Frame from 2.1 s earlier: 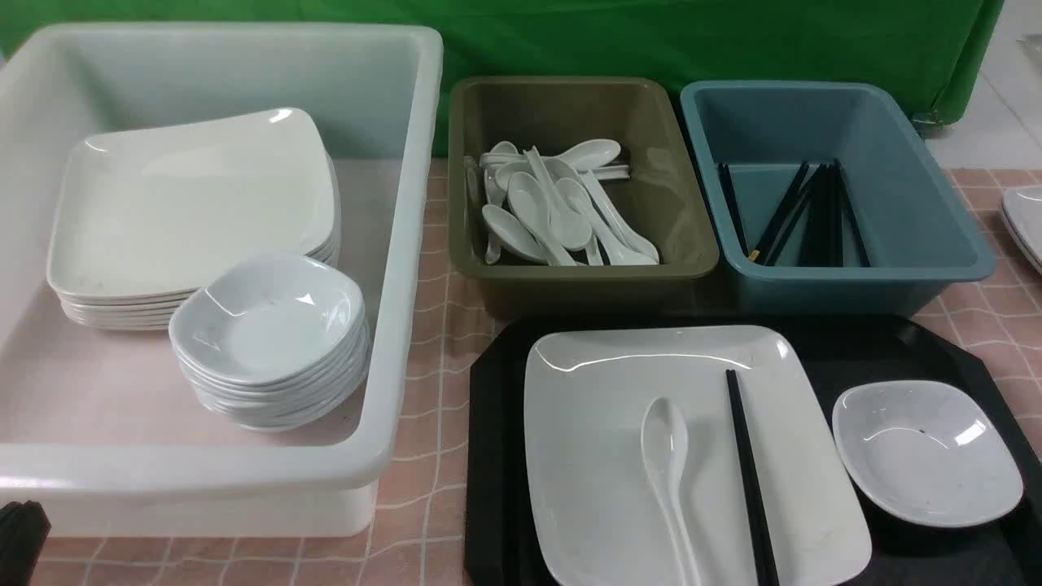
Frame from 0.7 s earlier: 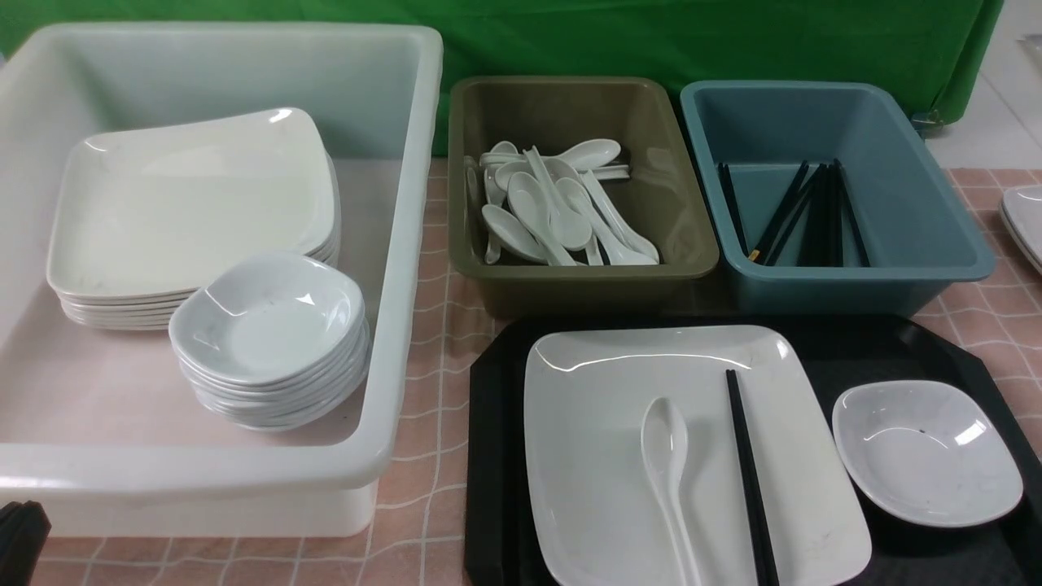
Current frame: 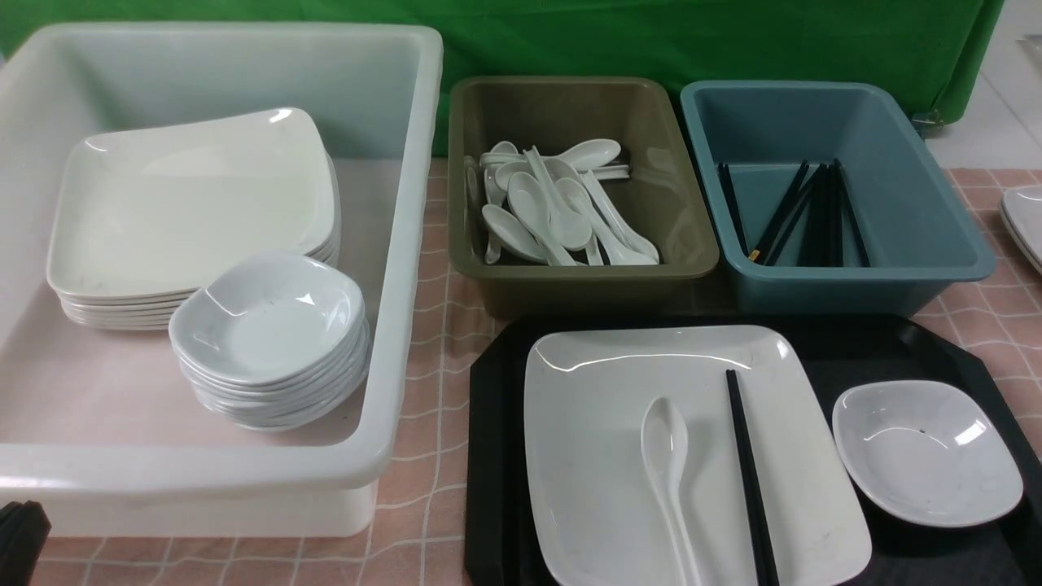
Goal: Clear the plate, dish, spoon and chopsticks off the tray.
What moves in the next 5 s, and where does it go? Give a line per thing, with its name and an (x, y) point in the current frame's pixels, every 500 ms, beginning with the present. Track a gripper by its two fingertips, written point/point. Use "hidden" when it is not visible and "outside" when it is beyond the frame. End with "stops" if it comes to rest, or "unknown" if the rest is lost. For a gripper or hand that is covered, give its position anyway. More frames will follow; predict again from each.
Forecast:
black chopsticks: (752, 490) (752, 490) (752, 490) (752, 490) (750, 493) (778, 416) (844, 219) (873, 95) (848, 215) stops
robot's left gripper: (31, 516)/(34, 516) (31, 516)/(34, 516) (31, 516)/(34, 516) (31, 516)/(34, 516) (31, 516)/(34, 516) (31, 516)/(34, 516) (31, 516)/(34, 516) (31, 516)/(34, 516) (31, 516)/(34, 516) (26, 504)/(29, 504) outside
robot's right gripper: outside outside (969, 447)/(981, 447) (724, 411)/(774, 404) (700, 459)/(746, 452) (731, 452)/(752, 448) (864, 104)/(887, 104) (840, 65)/(860, 66) (882, 67)/(910, 70) outside outside

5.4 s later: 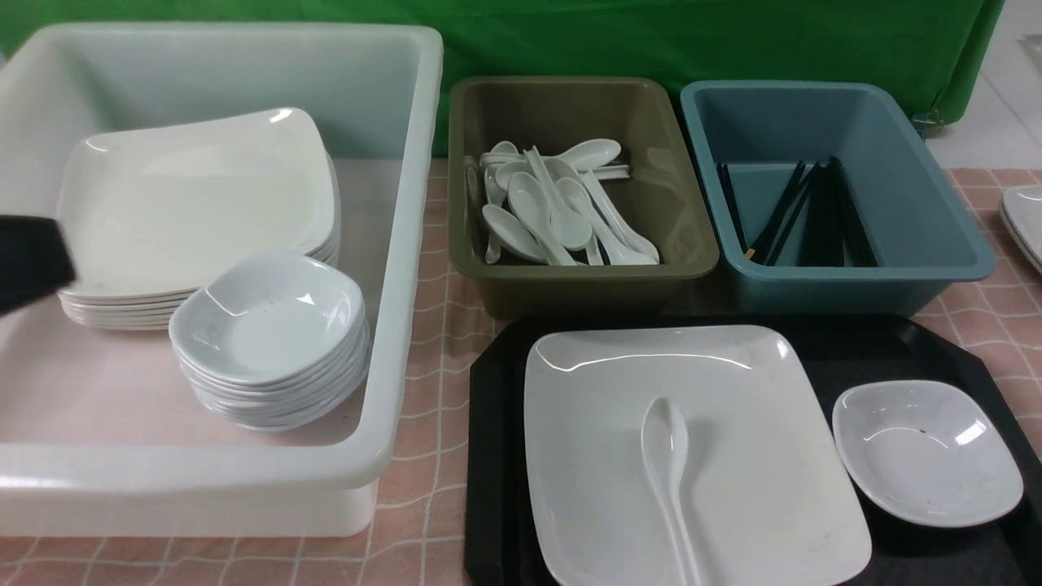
white spoon: (672, 488) (672, 488) (672, 488) (675, 492) (673, 436) (621, 161) (571, 213) (566, 215) stops
robot's left gripper: (39, 251)/(42, 250) (571, 435)/(574, 435) (661, 531)/(713, 552) (648, 513)/(711, 536) (682, 491)/(688, 493) (618, 73)/(624, 73) (556, 124)/(599, 122) (536, 18)/(542, 20) (408, 173)/(410, 174) (384, 234)/(386, 235) (385, 231)/(388, 232)
robot's right gripper: outside outside outside outside outside outside outside outside (890, 495)/(924, 446) (856, 495)/(871, 443) (833, 463)/(838, 445)

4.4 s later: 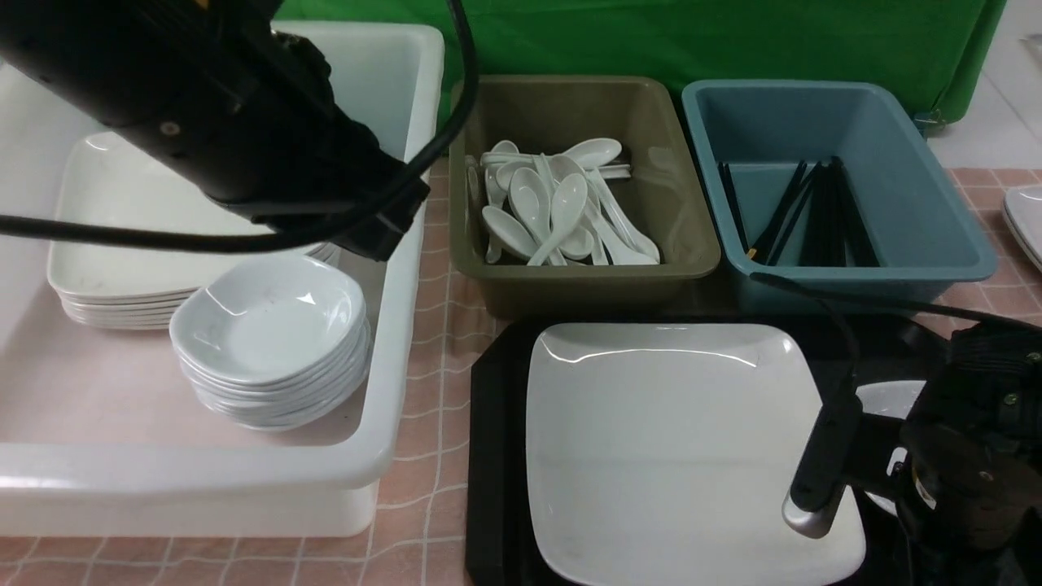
small white dish: (926, 453) (938, 455) (962, 418) (820, 242) (373, 202) (301, 269) (264, 310) stops
white square plate: (689, 454) (696, 454) (725, 453) stops
black tray: (759, 466) (765, 466) (790, 467) stops
robot's left gripper: (382, 234)/(385, 235) (384, 234)/(387, 235) (391, 218)/(393, 219) (235, 93)/(238, 94) outside outside outside (91, 15)/(94, 13) (457, 424)/(478, 427) (564, 558)/(642, 560) (576, 569)/(645, 564)
robot's right gripper: (862, 499)/(878, 446) (835, 479)/(843, 450) (898, 440)/(902, 429) (835, 165)/(844, 155) (306, 134)/(312, 121) (241, 262)/(243, 242) (258, 186)/(285, 105) outside outside outside outside

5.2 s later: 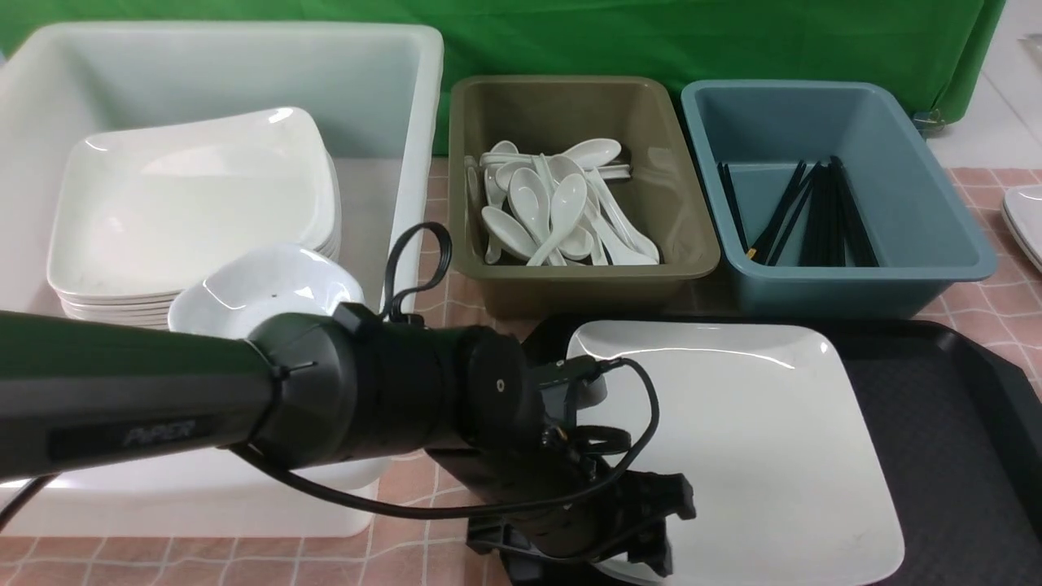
white square plate: (729, 453) (751, 447) (773, 455) (794, 467) (812, 464) (710, 375) (380, 174) (146, 84) (167, 144) (172, 161) (194, 198)
robot's left gripper: (590, 570)/(657, 560) (620, 549)/(686, 545) (617, 519)/(678, 512) (641, 514)/(651, 512) (664, 469)/(668, 469) (649, 377)/(654, 375) (255, 14)/(259, 9) outside (25, 165)/(28, 161) (31, 193)/(39, 184) outside

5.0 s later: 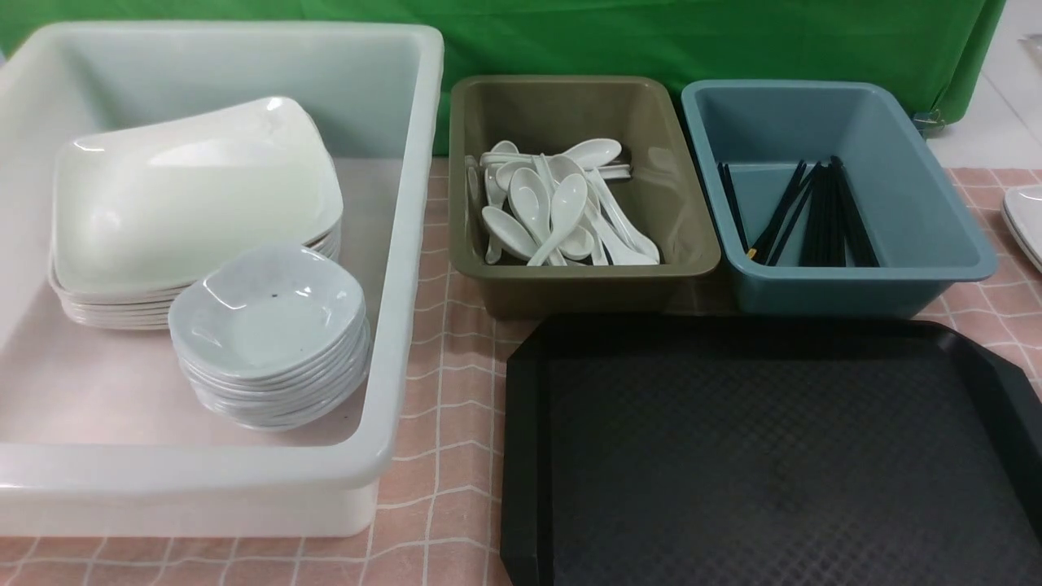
robot's left gripper: outside (85, 178)/(85, 178) (224, 161)/(224, 161) (279, 165)/(280, 165) (278, 187)/(279, 187) (276, 186)/(277, 186) (276, 187)/(277, 186) (278, 186)/(279, 186) (305, 174)/(306, 174) (305, 174)/(306, 174) (329, 238)/(330, 238)

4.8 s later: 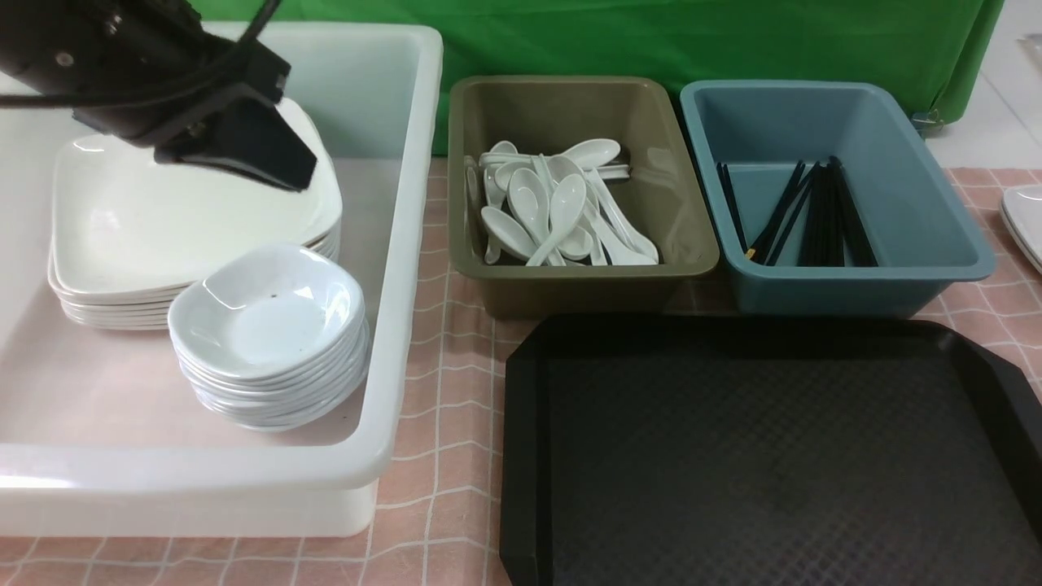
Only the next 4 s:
robot's left gripper: (304, 173)/(305, 173) (290, 366)/(291, 367) (84, 381)/(86, 382) (23, 375)/(25, 376) (17, 402)/(19, 403) (26, 495)/(28, 495) (37, 515)/(39, 515) stops

